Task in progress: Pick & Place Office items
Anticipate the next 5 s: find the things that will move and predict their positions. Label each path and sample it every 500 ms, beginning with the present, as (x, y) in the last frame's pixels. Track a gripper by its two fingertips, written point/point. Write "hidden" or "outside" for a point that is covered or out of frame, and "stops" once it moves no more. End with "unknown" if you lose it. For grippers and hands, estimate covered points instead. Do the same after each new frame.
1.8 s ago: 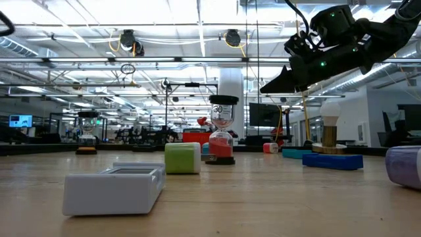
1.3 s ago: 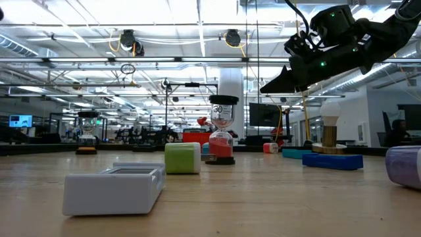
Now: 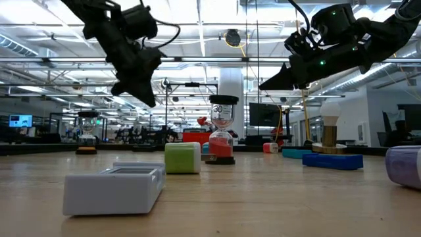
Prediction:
black digital thermometer: (144, 149) (144, 149) (144, 149) (141, 147) (139, 143) (140, 132) (135, 141) (129, 149) (130, 155) (129, 155) (125, 147)
robot's left gripper: (155, 107)/(155, 107) (148, 122)/(153, 120) (147, 137)/(146, 139) (147, 149)/(146, 150) (139, 149)/(138, 149) (149, 121)/(149, 121) (152, 133)/(152, 131) (142, 150)/(142, 146) (136, 135)/(135, 132) (136, 155)/(139, 155) (129, 160)/(129, 161)

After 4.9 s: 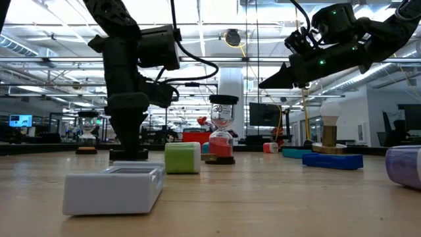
black digital thermometer: (129, 155) (109, 112) (28, 71) hidden hidden hidden hidden hidden hidden hidden hidden
robot's left gripper: (130, 161)/(130, 162) (116, 124)/(120, 120) (25, 76)/(27, 63) outside outside outside outside outside (113, 59)/(113, 59) (171, 85)/(171, 84) (195, 93)/(196, 92)
robot's right gripper: (259, 86)/(259, 86) (259, 86)/(259, 86) (258, 78)/(258, 78) (258, 79)/(258, 79) (258, 78)/(258, 78) (258, 78)/(258, 78) (258, 78)/(258, 78) (257, 77)/(257, 78) (256, 74)/(256, 74) stops

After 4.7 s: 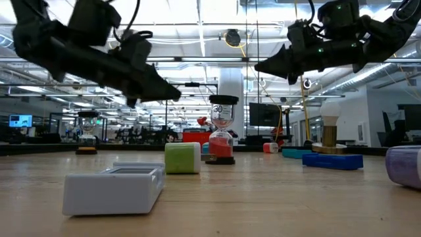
pink and white pencil sharpener: (270, 147) (270, 147) (270, 147) (270, 147) (270, 147) (270, 147) (270, 147) (270, 147) (271, 147) (271, 147) (277, 138)
robot's left gripper: (182, 95)/(183, 94) (204, 107)/(204, 107) (213, 125)/(213, 125) (212, 128)/(212, 128) (203, 129)/(203, 128) (204, 127)/(204, 126) stops
robot's right gripper: (255, 67)/(255, 67) (256, 79)/(256, 79) (261, 92)/(262, 93) (263, 110)/(273, 115) (272, 93)/(282, 98) (274, 105)/(279, 109) (265, 124)/(268, 125) (266, 135)/(279, 136) (267, 142)/(281, 142) (265, 153)/(278, 153) (274, 141)/(280, 142)

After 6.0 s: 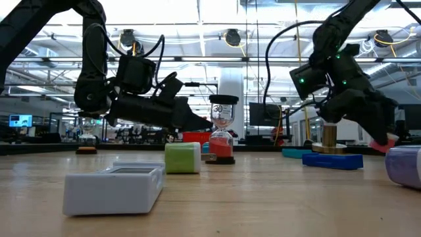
pink and white pencil sharpener: (383, 142) (378, 149) (370, 151) (370, 151) (370, 151) (370, 151) (370, 151) (370, 151) (369, 151) (369, 150) hidden
robot's right gripper: (393, 141)/(399, 140) (387, 148)/(397, 148) (368, 142)/(377, 140) (351, 115)/(356, 114) (358, 115)/(358, 115) (368, 120)/(369, 119) (370, 138)/(365, 133) (380, 151)/(374, 146) (382, 153)/(378, 150) (382, 154)/(374, 149) (374, 153)/(372, 152)

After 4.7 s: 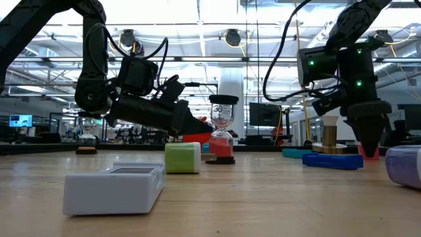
robot's right gripper: (374, 154)/(370, 150) (378, 146)/(377, 145) (367, 60)/(374, 67) outside outside outside outside outside outside outside outside

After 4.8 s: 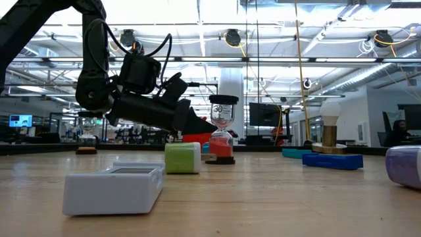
hourglass with black caps: hidden hidden hidden hidden hidden hidden (408, 74) (333, 96) (258, 119) (213, 132) (213, 132)
robot's left gripper: (217, 129)/(217, 129) (217, 129)/(217, 129) (217, 129)/(217, 129) (217, 129)/(217, 129) (217, 129)/(217, 129) (217, 129)/(217, 129) (205, 123)/(205, 123) (200, 120)/(200, 120) (193, 128)/(194, 127) (194, 128)/(194, 128) (185, 115)/(185, 114)
robot's right gripper: outside outside outside outside outside outside (398, 52)/(412, 63) (258, 111)/(264, 116) (222, 122)/(225, 125) (209, 100)/(212, 103) (252, 85)/(252, 85)

